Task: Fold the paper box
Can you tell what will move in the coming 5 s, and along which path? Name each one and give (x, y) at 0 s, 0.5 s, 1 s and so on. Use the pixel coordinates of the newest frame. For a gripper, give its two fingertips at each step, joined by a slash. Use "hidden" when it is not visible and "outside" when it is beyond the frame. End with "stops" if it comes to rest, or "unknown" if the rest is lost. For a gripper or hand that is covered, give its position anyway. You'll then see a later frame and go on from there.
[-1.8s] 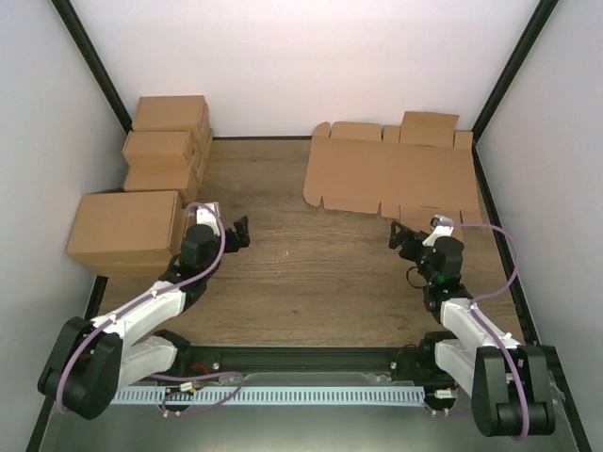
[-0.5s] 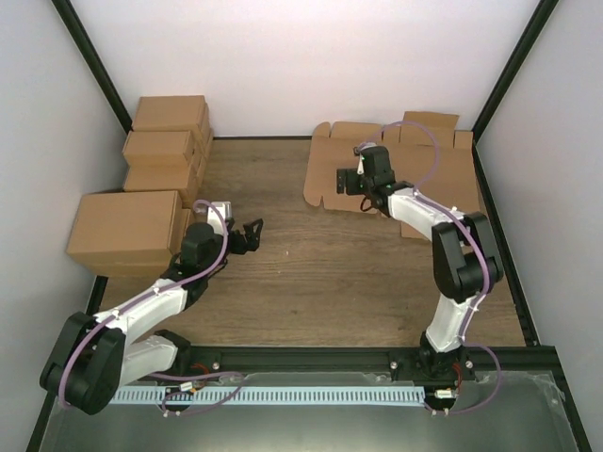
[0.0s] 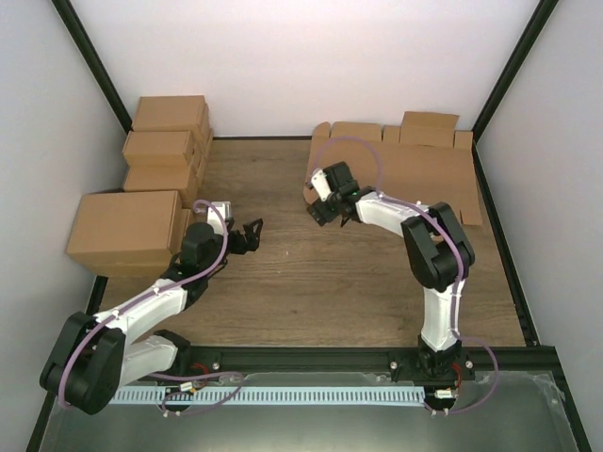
brown cardboard box blank: (394, 172) (395, 172) (392, 175) (372, 189) (351, 202) (339, 227) (335, 261) stops
robot's left gripper: (234, 219)/(262, 220) (234, 218)/(262, 220) (234, 219)/(262, 221) (234, 217)/(262, 219) (233, 218)/(262, 220) (210, 223)/(239, 216) (219, 241)/(244, 227) (225, 249)/(253, 237) (221, 267)/(252, 256) (221, 273)/(251, 262) (231, 271)/(259, 260)
robot's right gripper: (313, 211)/(335, 192) (326, 217)/(344, 196) (337, 205)/(345, 194) (344, 185)/(344, 185) (315, 173)/(316, 172) (298, 258)/(299, 257) (292, 298)/(299, 285) (301, 282)/(321, 266) (333, 273)/(346, 275) (350, 269)/(351, 269) (352, 276)/(352, 276)

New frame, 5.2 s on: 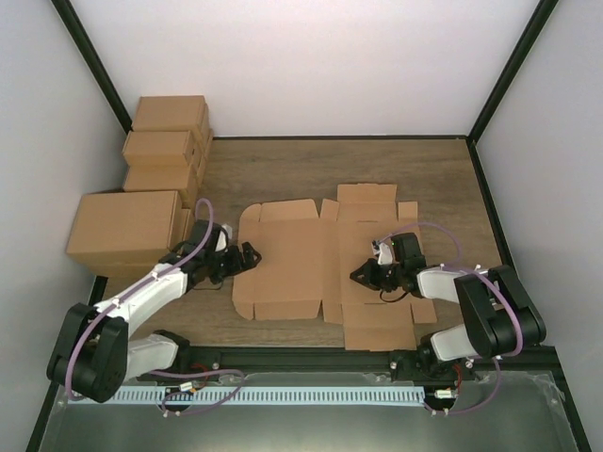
brown cardboard box blank: (334, 264) (337, 263) (335, 259) (332, 256) (318, 241) (316, 239) (313, 242) (312, 242) (305, 238) stops
robot's left gripper: (235, 268)/(261, 257) (243, 262)/(265, 252) (243, 266)/(253, 262) (242, 256)/(242, 256) (235, 237)/(235, 237) (233, 235)/(234, 235) (228, 240)/(229, 240) (226, 242)/(227, 242) (220, 240)/(220, 240) stops
robot's right gripper: (352, 276)/(352, 276) (352, 275)/(352, 275) (352, 275)/(353, 275) (357, 263)/(359, 264) (365, 249)/(379, 253) (381, 227)/(410, 240) (385, 235)/(411, 250) (384, 238)/(406, 251) (389, 250)/(412, 267) (387, 268)/(405, 290) (382, 264)/(395, 282)

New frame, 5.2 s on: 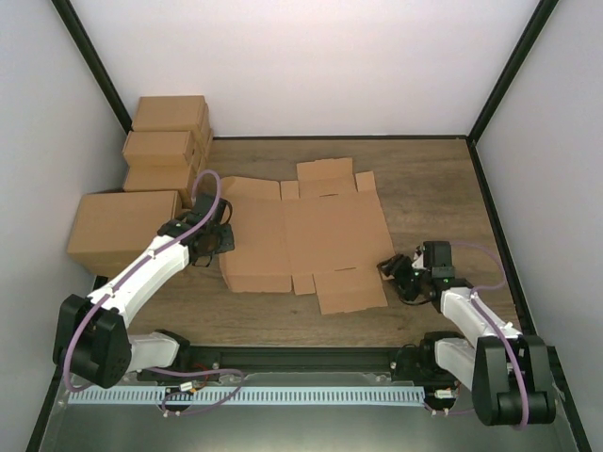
brown cardboard box blank: (306, 235) (307, 234) (305, 231) (295, 225) (282, 221) (274, 223) (268, 224) (264, 227) (264, 229) (271, 232) (284, 231)
robot's left gripper: (221, 240)/(222, 239) (223, 241)/(224, 240) (221, 241)/(227, 240) (207, 226)/(242, 221) (265, 175)/(291, 195) (287, 152)/(296, 191) (307, 171)/(299, 210) (324, 174)/(310, 206) (316, 189)/(308, 204) (311, 194)/(310, 194) (317, 176)/(317, 177)
robot's right gripper: (379, 265)/(390, 280) (381, 265)/(390, 278) (389, 266)/(389, 266) (380, 241)/(380, 241) (361, 232)/(361, 232) (346, 240)/(347, 240) (342, 242)/(343, 242) (334, 243)/(335, 243) (335, 246)/(339, 242) (337, 245)/(348, 234) (353, 237)/(371, 224)

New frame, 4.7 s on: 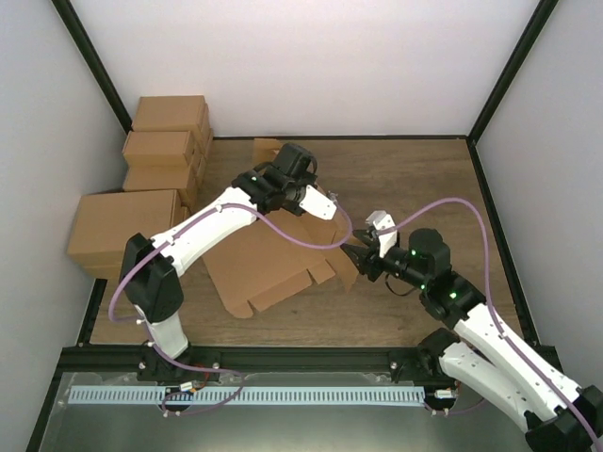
brown cardboard box blank: (275, 234) (290, 229) (281, 228) (276, 223) (271, 231) (277, 230) (275, 223) (279, 227) (284, 232) stops
robot's left gripper: (312, 188)/(312, 189) (312, 173)/(312, 174) (287, 186)/(287, 187) (279, 218)/(280, 219) (280, 199)/(281, 201) (283, 185)/(284, 187) (275, 174)/(276, 175) (281, 176)/(281, 177) (296, 188)/(296, 190) (298, 193)/(299, 195) (302, 192)/(302, 194)
robot's right gripper: (341, 245)/(354, 232) (359, 231)/(382, 220) (359, 232)/(386, 230) (362, 226)/(389, 229) (357, 230)/(379, 233) (333, 258)/(349, 260) (319, 254)/(320, 255) (314, 252)/(314, 252) (332, 265)/(333, 265) (353, 258)/(354, 259) (360, 237)/(370, 237)

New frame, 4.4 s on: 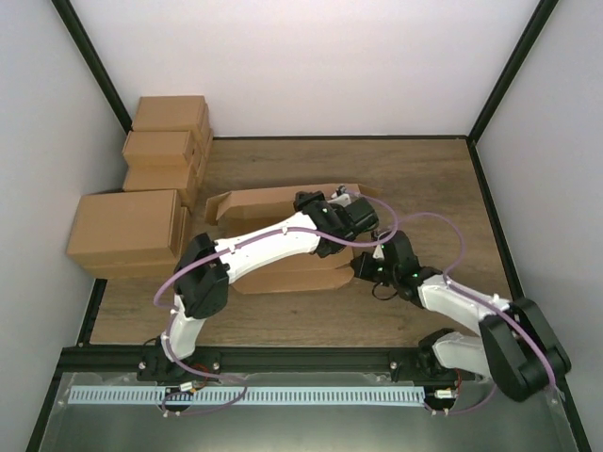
brown cardboard box blank: (287, 236) (287, 236) (286, 235) (285, 234) (284, 234) (282, 234) (281, 234) (281, 234) (281, 234) (283, 229) (285, 221)
robot's left gripper: (298, 193)/(298, 195) (301, 192)/(302, 194) (300, 190)/(301, 192) (296, 189)/(297, 191) (295, 189)/(296, 191) (294, 188)/(295, 190) (292, 188)/(293, 190) (292, 188)/(293, 190) (292, 188)/(293, 190) (288, 186)/(297, 200) (269, 177)/(296, 200)
robot's right gripper: (352, 262)/(352, 263) (357, 242)/(365, 242) (370, 213)/(399, 210) (358, 222)/(385, 204) (353, 224)/(378, 204) (352, 219)/(374, 201) (352, 216)/(369, 197) (350, 210)/(363, 194) (350, 208)/(357, 198) (353, 204)/(354, 203) (352, 205)/(353, 204)

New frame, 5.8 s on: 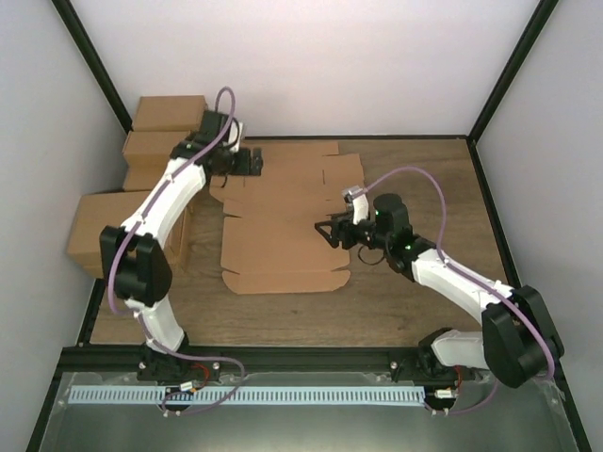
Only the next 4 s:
brown cardboard box blank: (285, 214) (285, 214) (285, 214) (288, 216) (293, 219) (301, 222) stops
robot's left gripper: (228, 163)/(261, 163) (206, 244)/(238, 234) (209, 257)/(238, 244) (233, 264)/(252, 254) (259, 287)/(267, 282) (287, 288)/(297, 284) (244, 240)/(261, 232) (231, 194)/(259, 188) (245, 166)/(272, 170)
robot's right gripper: (315, 226)/(332, 218) (336, 241)/(359, 248) (334, 248)/(356, 255) (328, 257)/(350, 263) (318, 258)/(341, 262) (315, 257)/(338, 261) (326, 276)/(336, 279) (341, 297)/(342, 297) (343, 312)/(343, 312)

